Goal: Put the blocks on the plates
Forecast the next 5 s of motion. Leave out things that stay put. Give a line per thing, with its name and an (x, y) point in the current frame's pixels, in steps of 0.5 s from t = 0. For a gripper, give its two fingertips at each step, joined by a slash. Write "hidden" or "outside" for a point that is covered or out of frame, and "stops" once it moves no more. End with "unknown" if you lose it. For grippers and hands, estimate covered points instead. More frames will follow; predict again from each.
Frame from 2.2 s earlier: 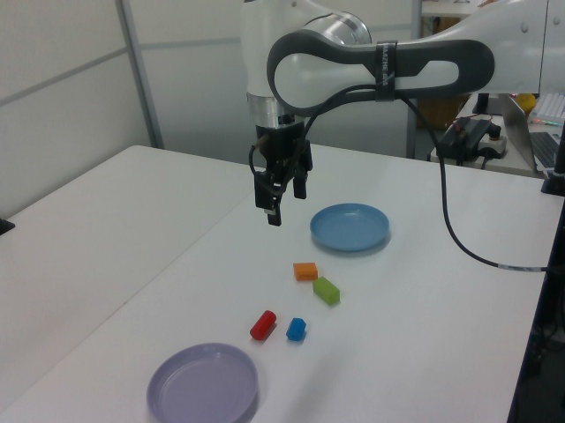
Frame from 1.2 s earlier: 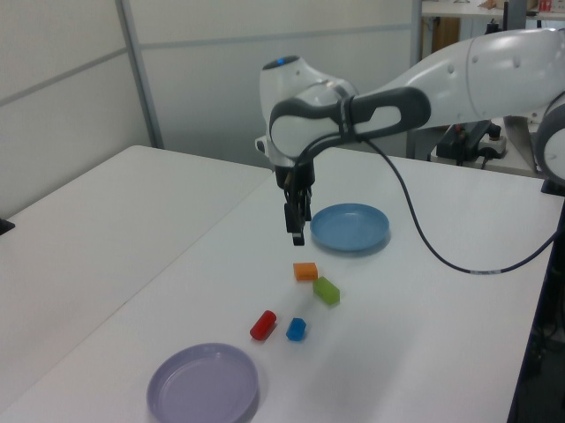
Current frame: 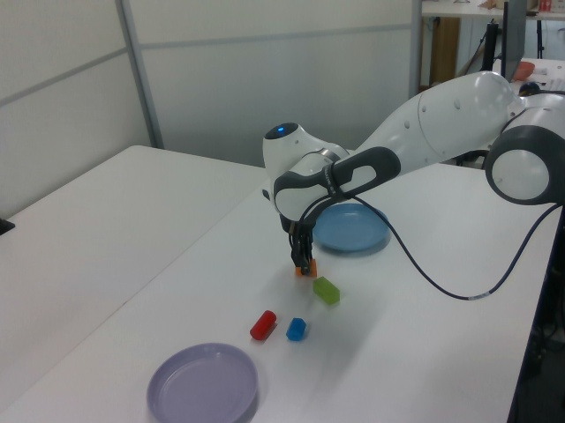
orange block: (305, 269) (321, 234) (349, 224) (350, 229) (347, 235) stops
green block: (327, 291) (327, 291) (327, 291) (327, 291) (327, 291) (327, 291) (327, 290) (326, 277) (331, 236) (346, 208) (356, 215)
gripper: (310, 264)/(309, 273) (323, 226)/(320, 235) (357, 220)/(354, 228) (355, 224)/(353, 232) (354, 220)/(345, 235) (348, 237)/(325, 253) (336, 283)/(314, 297) (336, 285)/(327, 292) (335, 221)/(329, 228) (348, 203)/(344, 210) (363, 209)/(359, 216)

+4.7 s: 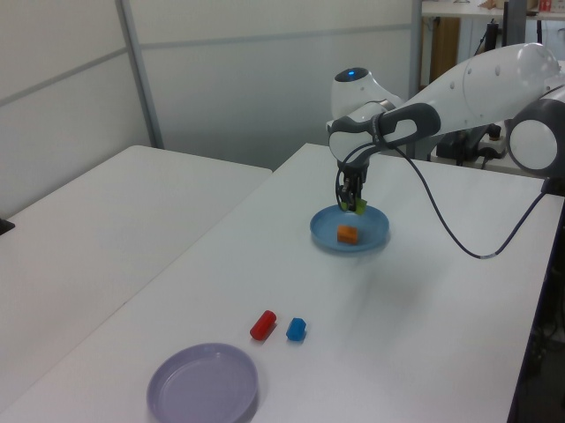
green block: (353, 205) (357, 220) (357, 225) (357, 225) (357, 225) (357, 225) (357, 225) (357, 225) hidden hidden hidden
red cylinder block: (263, 325) (263, 325) (263, 325) (263, 325) (263, 325) (263, 325) (259, 323) (233, 327) (207, 346) (196, 363) (192, 371)
gripper: (359, 201)/(354, 208) (362, 218)/(357, 226) (357, 205)/(345, 223) (314, 219)/(298, 238) (288, 273)/(268, 295) (279, 308)/(257, 334) (274, 313)/(259, 331) (252, 294)/(236, 312) (210, 337)/(192, 360) (205, 352)/(188, 376) (206, 347)/(182, 381)

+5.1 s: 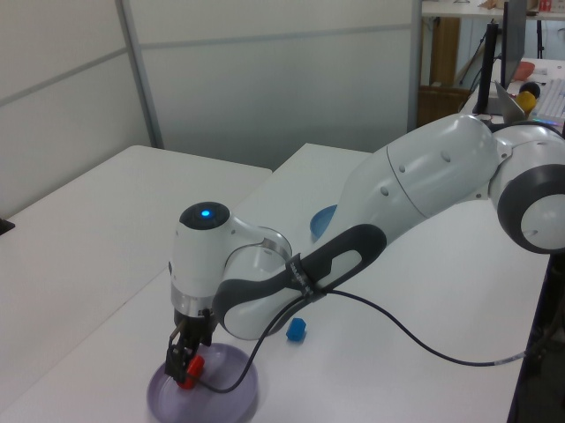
blue block: (297, 330) (297, 330) (297, 330) (298, 330) (286, 319) (251, 330) (228, 363) (225, 377) stops
gripper: (205, 346)/(181, 379) (248, 311)/(226, 344) (290, 298)/(282, 330) (305, 317)/(300, 343) (301, 321)/(298, 334) (261, 312)/(256, 326) (233, 368)/(227, 385) (234, 372)/(226, 393) (234, 339)/(218, 378) (277, 264)/(256, 298) (317, 197)/(291, 225)

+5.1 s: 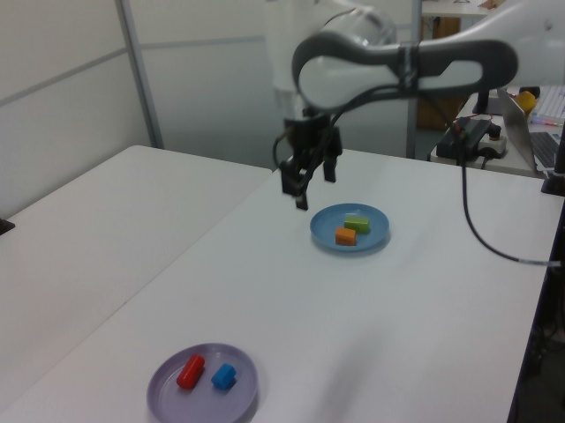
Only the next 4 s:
gripper: (329, 184)/(303, 210) (353, 166)/(326, 189) (352, 170)/(325, 189) (354, 168)/(328, 190) (348, 165)/(322, 186) (348, 165)/(321, 186) (338, 182)/(313, 205) (327, 190)/(303, 214) (327, 191)/(303, 215)

